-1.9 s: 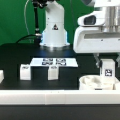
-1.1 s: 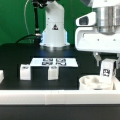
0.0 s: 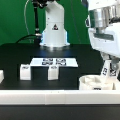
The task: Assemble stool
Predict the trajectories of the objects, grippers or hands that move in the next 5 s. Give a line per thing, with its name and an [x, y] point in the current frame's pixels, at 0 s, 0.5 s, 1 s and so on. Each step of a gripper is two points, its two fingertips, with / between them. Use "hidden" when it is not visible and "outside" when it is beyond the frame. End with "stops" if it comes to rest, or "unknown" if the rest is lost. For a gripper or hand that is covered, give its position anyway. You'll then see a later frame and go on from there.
round white stool seat: [96, 84] [93, 82] [94, 82] stops
gripper: [109, 66]/[114, 68] [110, 67]/[109, 69] [111, 67]/[109, 69] [110, 61]/[110, 64] [104, 60]/[117, 60] [98, 59]/[116, 57] [86, 60]/[107, 58] [81, 61]/[102, 59] [82, 59]/[106, 58] [76, 60]/[100, 59] [71, 61]/[95, 59]

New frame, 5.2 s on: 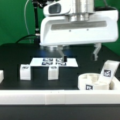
white stool leg: [53, 72] [53, 72] [53, 72] [53, 72] [53, 72] [53, 72] [53, 72] [53, 72] hidden hidden [58, 59]
gripper: [66, 62]/[89, 60] [58, 62]/[80, 60] [42, 66]/[63, 64] [47, 66]/[68, 63] [47, 64]/[68, 62] [44, 65]/[64, 65] [44, 65]/[63, 64] [43, 72]/[62, 72] [46, 73]/[59, 73] [48, 72]/[57, 71] [54, 56]/[64, 56]

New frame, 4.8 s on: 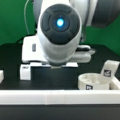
white stool leg: [56, 61] [60, 56] [65, 55] [68, 57] [71, 58] [75, 58] [78, 59] [82, 59] [85, 59] [88, 60] [87, 63]
gripper: [50, 63]/[60, 63] [54, 57]/[65, 57] [61, 53]/[72, 53] [62, 55]/[73, 55] [68, 53]/[80, 52] [69, 54]/[81, 53] [74, 54]/[86, 53] [75, 53]/[87, 52] [76, 54]/[88, 53] [81, 55]/[93, 53] [81, 58]/[93, 57]

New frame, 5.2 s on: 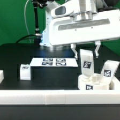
round white stool seat: [94, 82] [93, 82] [90, 82] [90, 83] [90, 83] [90, 83] [90, 83] [90, 83] [90, 83] [90, 83] [91, 83]
white stool leg: [109, 72] [108, 72] [106, 71] stops
white stool leg: [87, 64] [87, 67] [85, 70] [83, 70] [82, 71] [81, 71] [81, 71] [81, 71] [81, 71] [81, 71] [83, 70]
gripper: [81, 59]/[93, 58] [81, 62]/[93, 61] [79, 65]/[90, 64] [78, 65]/[90, 64] [68, 57]/[92, 55] [67, 52]/[92, 49] [66, 56]/[90, 53] [68, 56]/[92, 52] [67, 58]/[90, 55] [70, 60]/[90, 55] [74, 62]/[88, 55]

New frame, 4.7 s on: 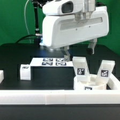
round white stool seat: [90, 83] [92, 83] [92, 83] [91, 83] [90, 84] [94, 84] [96, 84] stops
white stool leg: [105, 72] [107, 72] [107, 72] [106, 72] [106, 72] [109, 74] [111, 74] [111, 74] [111, 74] [111, 73] [111, 72]
white stool leg: [81, 71] [84, 70] [84, 70] [82, 71] [82, 71] [86, 71] [88, 71] [89, 71] [90, 71] [93, 72] [95, 72]
gripper: [71, 60]/[88, 55] [78, 66]/[87, 58] [83, 69]/[86, 60] [82, 68]/[84, 63] [80, 68]/[85, 63] [81, 66]/[91, 64] [83, 66]/[95, 65] [83, 65]/[96, 66] [84, 65]/[95, 67] [89, 65]/[95, 68] [91, 65]/[94, 69]

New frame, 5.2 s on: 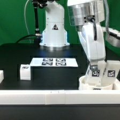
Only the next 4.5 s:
gripper: [92, 65]/[94, 69] [92, 59]/[98, 66] [92, 63]/[109, 68] [88, 62]/[111, 63] [87, 63]/[111, 62] [85, 66]/[107, 61] [91, 63]/[107, 57] [93, 61]/[102, 54] [94, 66]/[95, 58] [93, 70]/[93, 63]

